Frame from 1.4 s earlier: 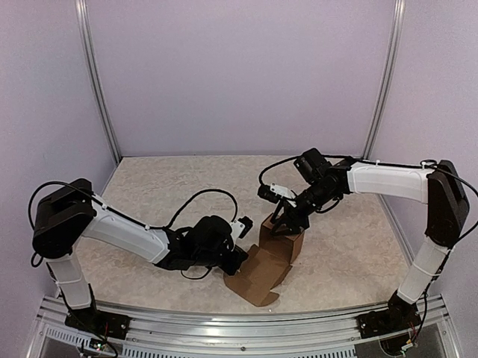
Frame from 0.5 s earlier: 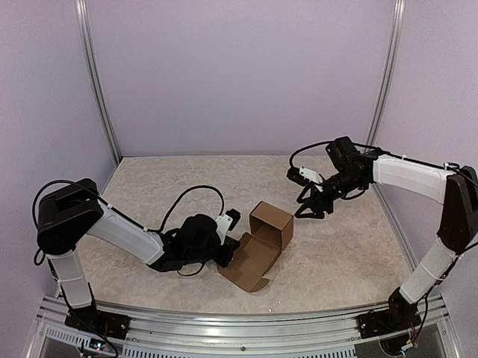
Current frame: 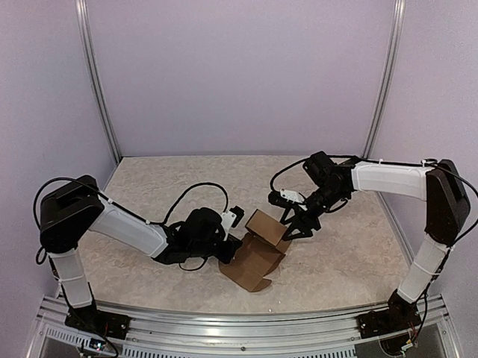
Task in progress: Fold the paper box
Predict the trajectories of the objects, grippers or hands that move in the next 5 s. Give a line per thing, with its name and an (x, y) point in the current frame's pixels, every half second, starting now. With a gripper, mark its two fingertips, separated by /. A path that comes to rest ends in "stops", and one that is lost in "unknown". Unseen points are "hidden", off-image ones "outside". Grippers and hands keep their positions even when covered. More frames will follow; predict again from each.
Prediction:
brown cardboard box: (258, 250) (259, 252) (259, 254) (260, 257) (259, 258) (259, 255) (254, 253) (254, 253) (254, 252) (253, 253) (244, 253)
robot's left gripper: (241, 244)/(241, 244) (242, 243)/(242, 243) (242, 244)/(242, 244) (244, 248)/(245, 248) (242, 251)/(243, 252) (248, 241)/(249, 241) (244, 240)/(247, 245) (252, 242)/(260, 254) (260, 269)/(265, 275) (261, 267)/(261, 268) (250, 261)/(251, 262)
robot's right gripper: (284, 239)/(281, 224) (289, 253)/(283, 226) (291, 261)/(284, 230) (291, 266)/(286, 235) (292, 266)/(289, 235) (288, 258)/(287, 228) (283, 260)/(282, 230) (282, 260)/(282, 231) (282, 261)/(282, 231) (278, 258)/(278, 227) (270, 264)/(267, 232)

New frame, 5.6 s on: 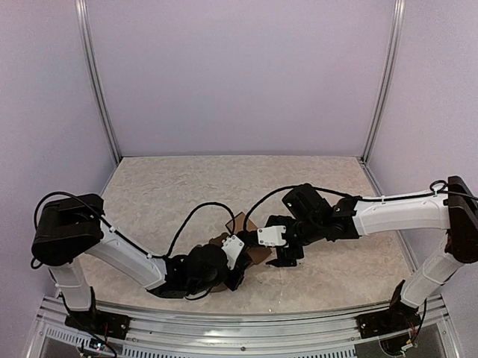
brown cardboard box: (238, 251) (232, 250) (230, 250) (230, 248) (234, 244) (234, 245) (231, 247) (246, 232) (236, 237) stops
robot's left gripper: (248, 258)/(251, 261) (203, 235)/(216, 244) (210, 224)/(218, 231) (193, 221)/(205, 225) (181, 253)/(194, 253) (188, 241)/(199, 240) (203, 198)/(212, 199) (166, 207)/(179, 208) (200, 236)/(214, 242) (202, 237)/(217, 243) (175, 243)/(190, 244)
robot's right gripper: (268, 262)/(264, 232) (262, 256)/(260, 226) (262, 256)/(259, 226) (250, 227)/(250, 200) (266, 232)/(266, 220) (272, 233)/(273, 220) (264, 235)/(265, 221) (289, 249)/(290, 231) (305, 252)/(307, 225) (266, 216)/(266, 211) (267, 232)/(267, 228)

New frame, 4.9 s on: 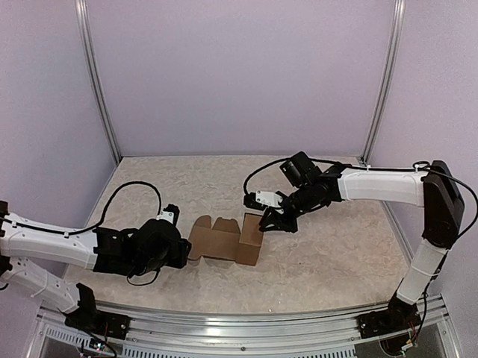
brown cardboard box: (226, 239) (260, 234) (270, 237) (276, 236) (276, 232) (277, 228) (277, 226) stops
robot's left gripper: (176, 243)/(191, 246) (173, 237)/(188, 238) (223, 241)/(238, 249) (245, 236)/(259, 246) (255, 237)/(268, 248) (255, 232)/(268, 243) (243, 214)/(255, 224) (246, 212)/(256, 223) (249, 215)/(258, 227) stops
robot's right gripper: (261, 230)/(261, 226) (300, 255)/(300, 251) (306, 224)/(308, 215) (283, 207)/(285, 200) (279, 206)/(281, 199) (281, 215)/(282, 207) (297, 214)/(299, 207) (298, 211)/(302, 205) (299, 228)/(301, 222) (299, 235)/(300, 229) (314, 224)/(314, 215)

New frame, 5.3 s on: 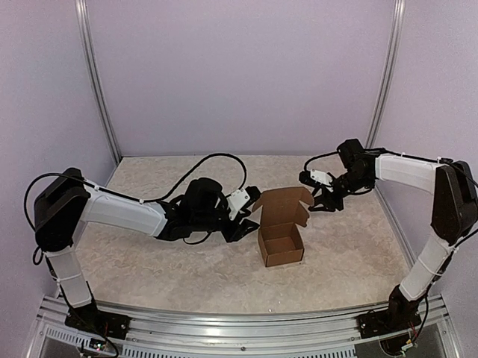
brown cardboard box: (282, 226) (280, 230) (276, 233) (275, 235) (275, 235) (274, 240) (273, 246) (270, 251) (265, 253) (261, 255) (260, 257)
robot's left gripper: (250, 214)/(258, 227) (255, 215)/(262, 227) (257, 224)/(263, 236) (247, 225)/(255, 237) (252, 206)/(260, 217) (261, 214)/(262, 215) (259, 221)/(259, 222) (253, 235)/(253, 235) (238, 245)/(242, 250) (213, 232)/(223, 239) (243, 205)/(258, 212)
robot's right gripper: (310, 209)/(310, 200) (301, 223)/(300, 212) (302, 233)/(301, 219) (300, 240)/(298, 224) (299, 240)/(298, 224) (295, 244)/(293, 226) (289, 248)/(287, 232) (287, 256)/(284, 239) (288, 266)/(283, 248) (285, 272)/(279, 254) (285, 271)/(279, 252)

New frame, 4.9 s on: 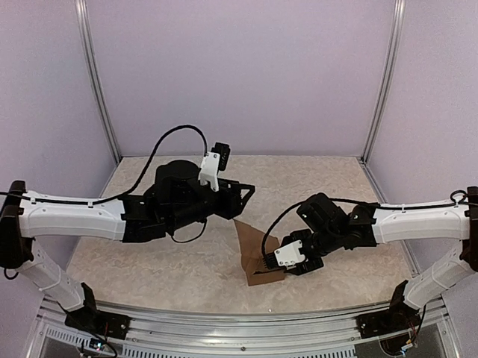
brown cardboard box: (261, 256) (258, 260) (256, 262) (255, 261) (254, 260) (253, 259) (252, 256) (247, 255) (240, 257) (240, 258) (250, 254)
robot's left gripper: (238, 185)/(253, 190) (236, 232)/(249, 240) (236, 238)/(248, 246) (231, 221)/(246, 230) (190, 239)/(206, 241) (211, 259)/(223, 270) (202, 255)/(216, 265) (185, 249)/(200, 257) (194, 257)/(208, 264) (188, 255)/(202, 262) (182, 253)/(197, 259)
robot's right gripper: (285, 271)/(279, 253) (287, 271)/(281, 252) (279, 252)/(276, 234) (272, 251)/(272, 239) (280, 246)/(280, 235) (283, 247)/(282, 231) (276, 248)/(275, 241) (285, 242)/(284, 235) (282, 236)/(281, 229) (266, 244)/(265, 243) (270, 243)/(269, 242)

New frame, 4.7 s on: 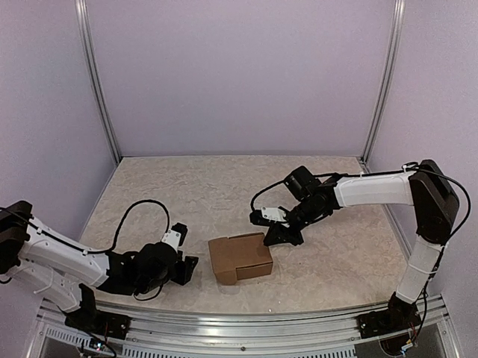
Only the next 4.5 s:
brown cardboard box: (240, 258) (258, 250) (254, 255) (248, 262) (250, 258) (264, 250) (270, 249) stops
robot's left gripper: (182, 253)/(197, 259) (184, 255)/(199, 261) (217, 250)/(230, 258) (204, 266)/(217, 275) (194, 265)/(208, 273) (200, 255)/(215, 262) (202, 249)/(217, 255) (205, 243)/(223, 252) (233, 222)/(247, 224) (238, 249)/(248, 247)
robot's right gripper: (266, 245)/(266, 243) (276, 243)/(276, 241) (279, 245)/(279, 243) (272, 241)/(271, 237) (261, 255)/(260, 251) (283, 240)/(282, 236) (288, 228)/(288, 224) (289, 233)/(289, 229) stops

